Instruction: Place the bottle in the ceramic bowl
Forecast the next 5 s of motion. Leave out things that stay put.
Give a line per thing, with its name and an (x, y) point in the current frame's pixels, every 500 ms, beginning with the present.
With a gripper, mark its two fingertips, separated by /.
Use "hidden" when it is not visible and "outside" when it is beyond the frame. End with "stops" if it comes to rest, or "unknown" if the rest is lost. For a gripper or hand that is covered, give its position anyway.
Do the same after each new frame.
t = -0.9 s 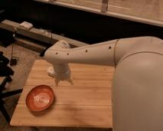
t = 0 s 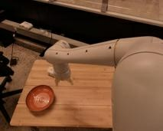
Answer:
robot's right gripper: (57, 86)/(73, 84) (57, 86)/(73, 84) (57, 86)/(73, 84) (57, 86)/(73, 84) (58, 82)/(73, 79) (55, 78)/(68, 73) (54, 76)/(66, 70) (54, 75)/(65, 69) (54, 78)/(64, 72) (55, 79)/(63, 74) (59, 76)/(60, 75)

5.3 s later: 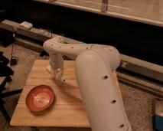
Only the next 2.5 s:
small clear plastic bottle with white cap: (55, 73) (47, 83) (40, 93) (39, 95) (39, 95) (40, 98)
robot's right gripper: (58, 76)/(59, 75) (51, 85)/(52, 84) (43, 95)/(44, 94) (38, 100)/(44, 96) (34, 103)/(49, 92) (33, 103)/(49, 92)

